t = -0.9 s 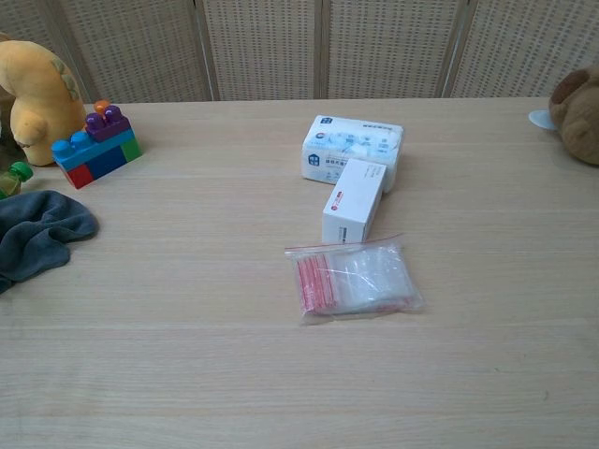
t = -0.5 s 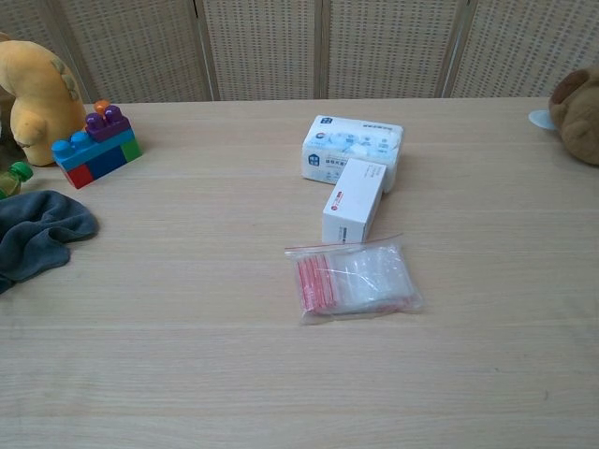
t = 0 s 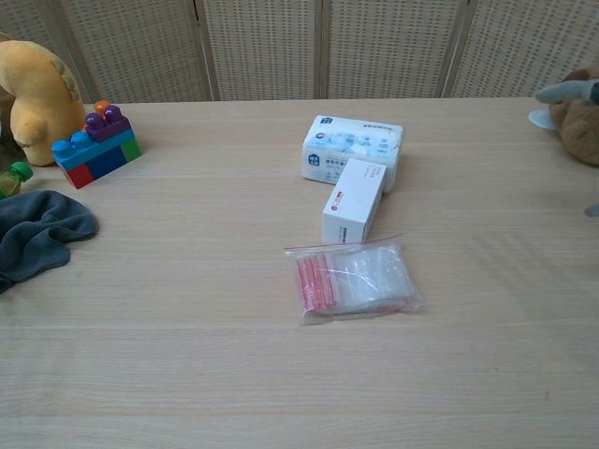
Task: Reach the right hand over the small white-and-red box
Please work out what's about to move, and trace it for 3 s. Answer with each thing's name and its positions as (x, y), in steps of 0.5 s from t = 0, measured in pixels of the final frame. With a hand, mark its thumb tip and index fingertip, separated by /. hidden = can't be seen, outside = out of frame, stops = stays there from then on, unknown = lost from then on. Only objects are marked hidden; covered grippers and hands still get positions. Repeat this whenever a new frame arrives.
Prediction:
small white-and-red box: (354, 202) (354, 202) (354, 202) (365, 206) (372, 165) (378, 113) (384, 61)
silver five-fingered robot hand: (587, 211)/(537, 96) (475, 227)/(405, 140) (413, 233)/(329, 172) (405, 232)/(337, 195) (408, 192)/(345, 156) (411, 142)/(348, 102) (414, 91)/(352, 47)

